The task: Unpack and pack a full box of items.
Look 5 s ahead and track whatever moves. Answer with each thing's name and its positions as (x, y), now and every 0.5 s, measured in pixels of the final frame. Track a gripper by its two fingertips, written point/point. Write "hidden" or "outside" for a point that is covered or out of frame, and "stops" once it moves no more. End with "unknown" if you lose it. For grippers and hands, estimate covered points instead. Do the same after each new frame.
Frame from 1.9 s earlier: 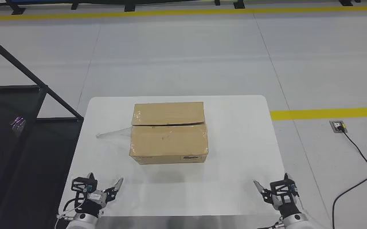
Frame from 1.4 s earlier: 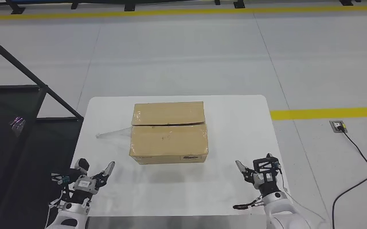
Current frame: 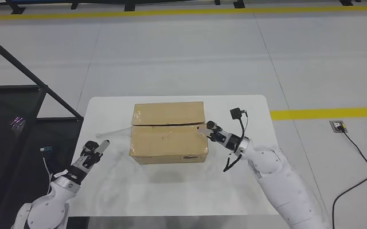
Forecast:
robot's left gripper: (94, 144)/(108, 142) (97, 143)/(110, 143) (114, 157)/(136, 168) (116, 156)/(140, 167) (117, 156)/(142, 168) (117, 159)/(142, 170) (116, 162)/(141, 174) (121, 165)/(144, 177) (137, 177)/(147, 185) (142, 178)/(141, 178) (145, 182)/(145, 182)
robot's right gripper: (198, 128)/(206, 125) (205, 154)/(197, 140) (196, 176)/(199, 157) (201, 134)/(198, 138) (193, 118)/(192, 134) (199, 89)/(195, 109) (194, 73)/(195, 93) (193, 75)/(196, 95) (187, 69)/(193, 88) (185, 71)/(191, 90) (183, 71)/(190, 90)

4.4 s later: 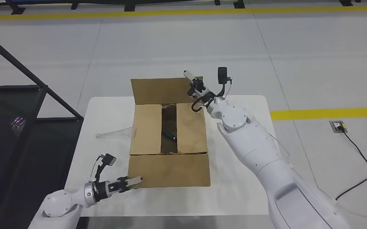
cardboard box: (169, 133) (169, 135) (167, 140) (163, 143) stops
green-handled ratchet wrench: (178, 141) (178, 142) (175, 146) (172, 149) stops
robot's left gripper: (141, 179)/(140, 179) (145, 181)/(145, 181) (140, 187)/(140, 187) (136, 191)/(136, 191) (131, 192)/(132, 192) (123, 188)/(126, 194) (105, 173)/(104, 185) (102, 163)/(109, 172) (102, 163)/(110, 172) (103, 163)/(111, 170) (106, 164)/(115, 173)
robot's right gripper: (185, 71)/(191, 89) (184, 71)/(190, 90) (179, 71)/(187, 91) (182, 71)/(189, 93) (190, 76)/(195, 100) (192, 76)/(196, 99) (153, 97)/(166, 113) (142, 117)/(160, 132) (142, 117)/(160, 132) (139, 123)/(158, 137) (134, 127)/(151, 140)

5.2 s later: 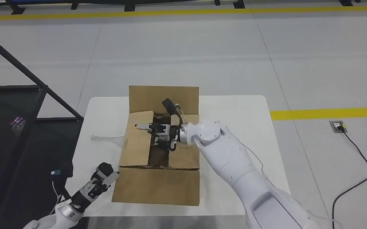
robot's left gripper: (108, 165)/(118, 174) (112, 163)/(134, 173) (101, 155)/(127, 157) (75, 157)/(99, 153) (82, 160)/(107, 154) (78, 157)/(101, 151) (77, 151)/(90, 159) (144, 149)/(159, 159) (156, 149)/(172, 152) (167, 151)/(181, 145) (174, 145)/(186, 140)
robot's right gripper: (136, 124)/(150, 138) (122, 121)/(136, 132) (111, 124)/(128, 133) (118, 115)/(132, 122) (129, 125)/(138, 121) (128, 130)/(138, 123) (144, 136)/(154, 124) (194, 166)/(196, 146) (202, 170)/(204, 152) (221, 163)/(218, 147) (228, 166)/(224, 150)

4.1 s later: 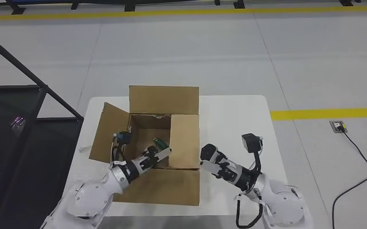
robot's left gripper: (155, 150)/(171, 150) (170, 150)/(184, 144) (175, 144)/(187, 139) (197, 140)/(210, 136) (209, 143)/(228, 139) (200, 134)/(213, 132) (114, 135)/(104, 133) (89, 156)/(69, 154) (88, 156)/(69, 154) (86, 156)/(65, 152) (98, 159)/(83, 155)
robot's right gripper: (202, 166)/(203, 149) (226, 165)/(222, 149) (228, 164)/(224, 148) (262, 165)/(252, 148) (294, 176)/(277, 159) (284, 175)/(270, 155) (182, 155)/(207, 134) (157, 147)/(187, 128) (159, 151)/(187, 131) (163, 147)/(191, 137) (160, 144)/(188, 137)

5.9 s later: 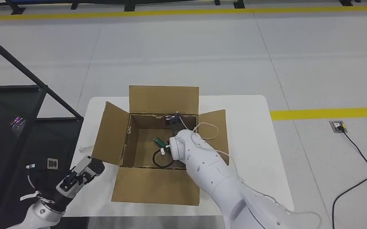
robot's left gripper: (100, 162)/(87, 158) (100, 162)/(87, 158) (105, 161)/(95, 156) (103, 159)/(90, 155) (102, 159)/(89, 155) (105, 159)/(95, 154) (108, 159)/(99, 154) (111, 160)/(104, 156) (109, 160)/(103, 155) (108, 161)/(100, 156) (101, 162)/(90, 158)
robot's right gripper: (165, 142)/(189, 137) (173, 139)/(179, 138) (159, 127)/(165, 124) (150, 114)/(157, 111) (180, 109)/(188, 107) (239, 116)/(247, 118) (254, 130)/(261, 132) (253, 135)/(260, 137) (250, 136)/(257, 139) (243, 115)/(273, 127) (165, 110)/(202, 93)

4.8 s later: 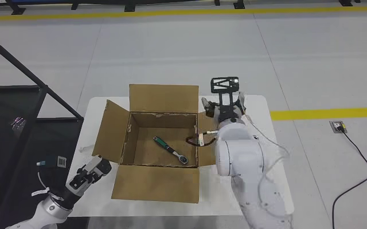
cardboard box: (161, 143) (161, 143) (161, 143) (161, 143) (161, 143) (161, 143) (161, 143) (159, 147) (157, 154) (156, 159) (156, 161)
green-handled ratchet wrench: (170, 150) (170, 150) (170, 150) (170, 150) (170, 150) (170, 150) (170, 150) (169, 154) (168, 159) (167, 163) (167, 164)
robot's left gripper: (107, 162)/(98, 157) (90, 163)/(72, 159) (88, 163)/(69, 158) (90, 163)/(73, 158) (90, 173)/(83, 166) (105, 184)/(108, 175) (123, 189)/(123, 181) (124, 193)/(124, 193) (126, 206)/(126, 206) (125, 214)/(125, 214) (126, 215)/(126, 215)
robot's right gripper: (200, 101)/(241, 98) (157, 139)/(180, 113) (157, 162)/(180, 141) (158, 162)/(181, 144) (158, 163)/(181, 144) (153, 153)/(178, 136) (154, 154)/(178, 137) (159, 161)/(181, 143) (160, 171)/(181, 149) (161, 174)/(178, 156) (166, 174)/(177, 162)

